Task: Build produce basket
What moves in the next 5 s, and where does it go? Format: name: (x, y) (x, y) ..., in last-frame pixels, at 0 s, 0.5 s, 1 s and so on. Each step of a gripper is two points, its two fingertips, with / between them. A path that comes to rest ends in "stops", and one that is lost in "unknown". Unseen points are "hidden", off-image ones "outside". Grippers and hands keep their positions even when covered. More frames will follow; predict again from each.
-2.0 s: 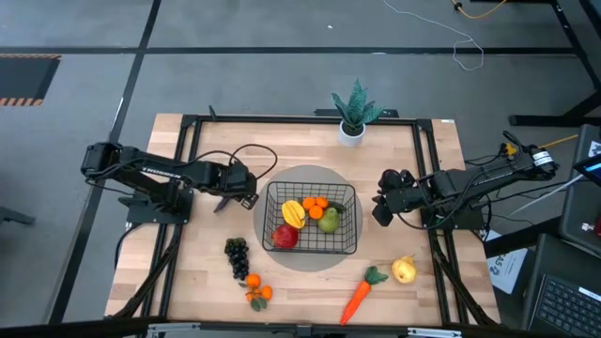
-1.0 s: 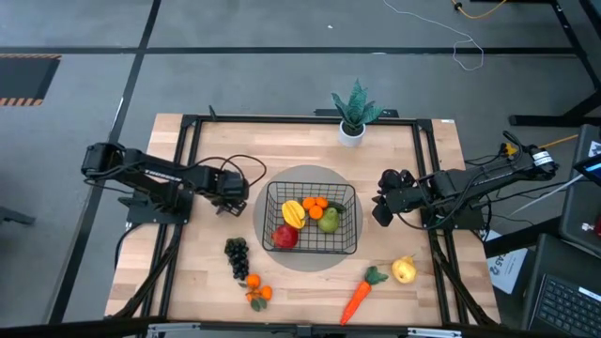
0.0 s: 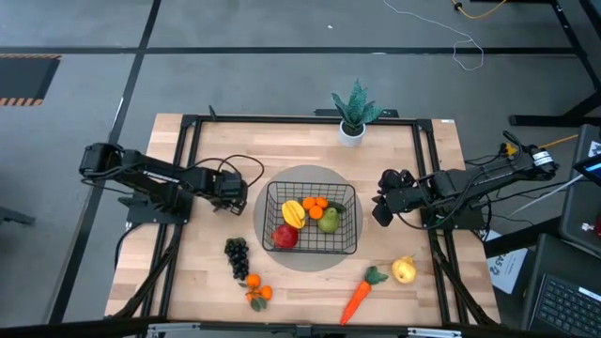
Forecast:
purple eggplant: (226, 194) (258, 179) (290, 185) (314, 221) (322, 240) stops
dark grape bunch: (238, 258) (238, 258) (238, 258) (238, 258) (238, 258) (238, 258) (238, 258) (238, 258) (236, 260) (233, 263) (223, 268)
robot's left gripper: (227, 201)/(228, 202) (241, 172)/(242, 173) (290, 198)/(290, 200) (308, 209)/(307, 219) (308, 204)/(308, 215) (263, 224)/(264, 233) (239, 243)/(241, 252) (238, 253)/(241, 263) (241, 254)/(246, 262) (236, 268)/(236, 268) (229, 268)/(229, 268)

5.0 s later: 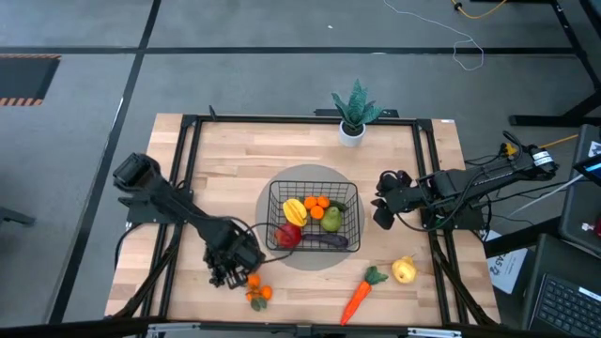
dark grape bunch: (223, 268) (252, 232) (288, 204) (316, 195) (316, 200) (316, 213) (316, 226) (314, 231) (310, 231) stops
robot's left gripper: (229, 268)/(229, 268) (230, 249)/(230, 249) (306, 199)/(306, 200) (322, 191)/(322, 191) (322, 191)/(322, 194) (320, 189)/(321, 198) (318, 191)/(319, 200) (315, 194)/(316, 203) (313, 195)/(314, 204) (311, 197)/(311, 205) (308, 198)/(308, 206)
robot's right gripper: (371, 203)/(375, 196) (371, 203)/(375, 196) (371, 203)/(375, 196) (371, 203)/(375, 196) (371, 203)/(375, 196) (371, 203)/(375, 196) (371, 208)/(375, 202) (370, 214)/(375, 208) (349, 216)/(354, 211) (360, 211)/(365, 205) (390, 261)/(394, 255)

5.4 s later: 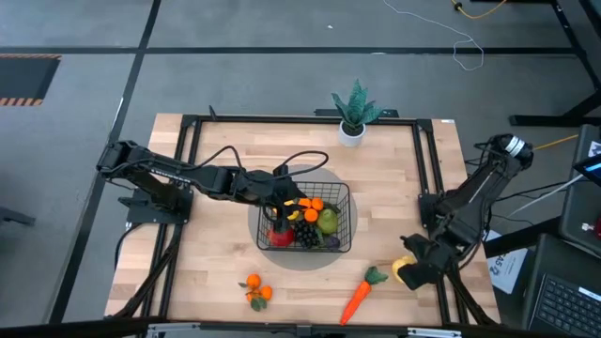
yellow pear: (404, 269) (401, 265) (385, 243) (371, 227) (368, 231) (367, 229) (366, 227) (378, 228) (378, 219) (374, 215) (366, 218)
robot's right gripper: (417, 283)/(425, 279) (415, 283)/(423, 278) (381, 253)/(388, 249) (381, 245)/(388, 240) (377, 246)/(382, 239) (378, 245)/(383, 239) (380, 242)/(381, 241) (388, 237)/(388, 237) (390, 217)/(390, 217) (387, 215)/(387, 215) (378, 220)/(378, 220)

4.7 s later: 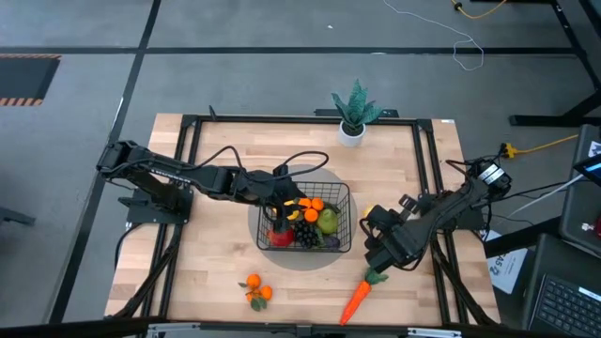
yellow pear: (374, 217) (361, 218) (348, 217) (337, 205) (331, 195) (328, 192) (327, 192) (326, 193) (327, 195) (330, 197) (333, 200)
robot's left gripper: (308, 198)/(308, 206) (308, 198)/(308, 206) (308, 198)/(308, 206) (290, 200)/(290, 208) (259, 206)/(259, 214) (255, 215)/(254, 223) (248, 198)/(248, 207) stops
robot's right gripper: (386, 216)/(386, 216) (375, 223)/(375, 223) (361, 206)/(361, 206) (354, 193)/(354, 193) (338, 188)/(338, 188) (337, 184)/(337, 184) (336, 185)/(336, 185) (333, 185)/(333, 185) (332, 185)/(332, 185) (327, 188)/(329, 182) (325, 199)/(327, 189)

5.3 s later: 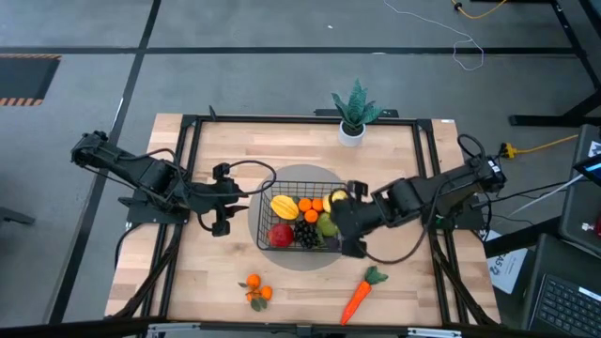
orange carrot: (362, 293) (362, 293) (362, 293) (362, 293) (362, 293) (361, 293) (359, 293) (356, 292) (356, 291) (364, 285) (375, 274)
robot's right gripper: (336, 227)/(337, 218) (362, 271)/(360, 262) (363, 282)/(359, 273) (346, 297)/(340, 290) (340, 297)/(335, 288) (347, 296)/(342, 282) (364, 304)/(353, 292) (359, 301)/(352, 287) (354, 296)/(353, 287) (360, 294)/(359, 287) (380, 275)/(379, 269)

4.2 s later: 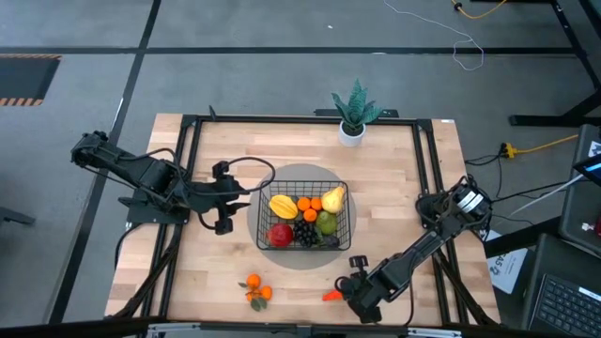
orange carrot: (357, 291) (368, 281) (371, 264) (346, 222) (349, 179) (346, 153) (321, 178) (312, 194) (309, 205) (307, 210) (307, 210)
robot's right gripper: (353, 293)/(352, 288) (369, 285)/(369, 279) (372, 271)/(371, 264) (341, 224)/(341, 219) (340, 183)/(342, 179) (349, 152)/(353, 146) (315, 188)/(315, 181) (309, 196)/(310, 190) (304, 212)/(304, 207) (304, 216)/(303, 210) (304, 217)/(303, 209)

